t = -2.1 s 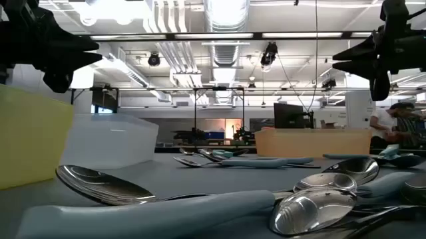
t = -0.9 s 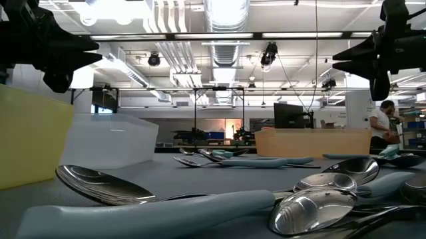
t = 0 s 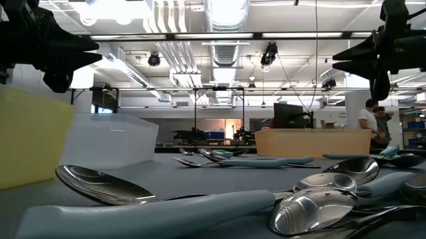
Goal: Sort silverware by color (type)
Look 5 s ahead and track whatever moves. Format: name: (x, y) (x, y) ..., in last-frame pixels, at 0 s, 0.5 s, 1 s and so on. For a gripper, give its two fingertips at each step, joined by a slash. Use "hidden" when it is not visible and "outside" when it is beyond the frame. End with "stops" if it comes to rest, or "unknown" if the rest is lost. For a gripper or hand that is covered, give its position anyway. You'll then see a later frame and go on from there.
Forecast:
teal-handled spoon: (388, 153) (388, 153) (388, 153) (388, 153) (388, 153) (389, 152) (389, 152) (385, 155) (378, 158) (371, 158) (371, 158)
teal-handled spoon: (411, 161) (411, 161) (411, 161) (411, 161) (411, 161) (411, 161) (411, 161) (413, 161) (419, 161) stops
robot's right gripper: (330, 67)/(330, 72) (329, 65)/(330, 70) (330, 72)/(331, 79) (327, 51)/(328, 58) (368, 74)/(370, 82) (403, 114)/(391, 118) (409, 139)/(395, 139) (407, 156)/(392, 154) (381, 155)/(368, 153) (367, 146)/(353, 144) (352, 150)/(340, 147)

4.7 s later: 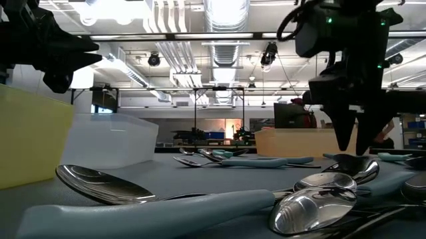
robot's right gripper: (362, 149)/(348, 146) (355, 151)/(343, 149) (363, 156)/(350, 155) (364, 162)/(360, 162) (339, 135)/(338, 135) (299, 113)/(299, 113) (312, 111)/(317, 111) (392, 103)/(390, 108) outside outside outside

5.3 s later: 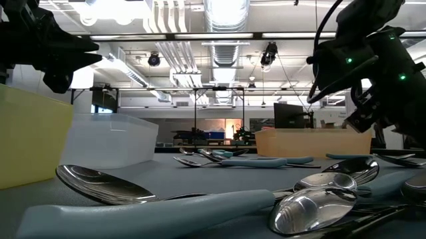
teal-handled spoon: (414, 163) (381, 141) (300, 111) (292, 102) (300, 104) hidden hidden hidden hidden hidden hidden
robot's left gripper: (101, 58)/(98, 50) (101, 58)/(98, 50) (101, 58)/(98, 50) (101, 58)/(98, 50) (101, 57)/(98, 50) (101, 57)/(99, 48) (101, 56)/(99, 46) (102, 39)/(99, 28) (111, 32)/(109, 21) (141, 41)/(139, 33) (229, 65)/(229, 59)
robot's right gripper: outside (368, 136)/(368, 136) (289, 102)/(290, 102) (287, 95)/(288, 95) (296, 101)/(297, 101) (303, 108)/(305, 106) (310, 114)/(314, 112) (304, 113)/(310, 113) (284, 103)/(291, 105) (291, 104)/(296, 107) (345, 113)/(347, 114)

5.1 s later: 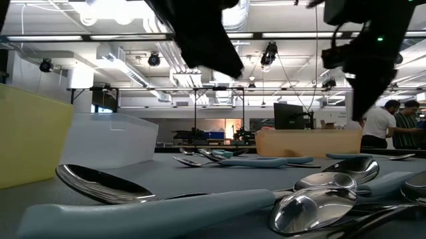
blue-handled spoon: (232, 163) (234, 161) (237, 159) (204, 131) (135, 77) hidden hidden hidden hidden hidden hidden
all-metal spoon: (256, 161) (256, 161) (256, 161) (256, 161) (256, 161) (256, 161) (257, 161) (252, 152) (220, 108) (197, 77) (180, 56)
robot's left gripper: (240, 83)/(241, 78) (240, 163)/(243, 166) (236, 184)/(237, 184) (224, 99)/(225, 99) (113, 92)/(114, 93) (71, 120)/(72, 121) (77, 112)/(77, 113) (101, 83)/(102, 83) (123, 79)/(124, 77) (159, 42)/(160, 36) (175, 42)/(178, 33)
robot's right gripper: (365, 116)/(366, 116) (380, 116)/(380, 116) (379, 115)/(379, 115) (353, 111)/(354, 112) (315, 122)/(318, 126) (272, 140)/(276, 141) (273, 168)/(275, 166) (282, 196)/(282, 195) (234, 110)/(234, 110) (183, 60)/(184, 60) (177, 49)/(177, 49)

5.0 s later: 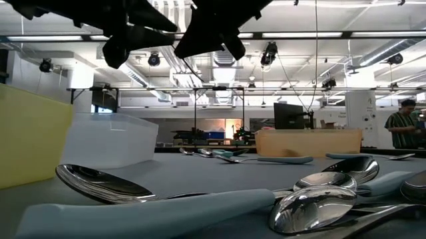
all-metal spoon: (180, 56) (181, 55) (182, 48) (181, 46) (167, 42) (147, 35) hidden hidden hidden hidden hidden
robot's left gripper: (175, 42)/(178, 33) (181, 43)/(186, 36) (175, 43)/(180, 36) (177, 35)/(179, 31) (178, 32)/(178, 32) outside outside outside outside outside outside
robot's right gripper: (177, 49)/(177, 49) (179, 46)/(179, 46) (181, 41)/(181, 41) (180, 37)/(180, 37) (196, 25)/(201, 33) (280, 44)/(280, 54) (296, 84)/(294, 91) (290, 89)/(296, 98) (263, 113)/(269, 116) (265, 134)/(270, 135) (277, 172)/(280, 171)

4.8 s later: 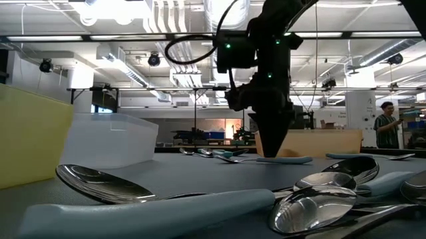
blue-handled spoon: (266, 160) (262, 160) (246, 153) (216, 119) (187, 85) (159, 48) (149, 36) (140, 24) (143, 24) (146, 24) (148, 25)
robot's left gripper: outside outside outside outside outside outside (104, 2)/outside outside (113, 1)/outside (109, 16)/(116, 5) (45, 67)/(40, 63)
robot's right gripper: (273, 160)/(277, 160) (259, 148)/(262, 149) (257, 152)/(261, 153) (266, 173)/(266, 173) (201, 101)/(202, 101) (144, 27)/(145, 29) (136, 12)/(137, 14) (136, 11)/(137, 13) (135, 8)/(136, 9) (137, 11)/(137, 12) (153, 24)/(154, 25)

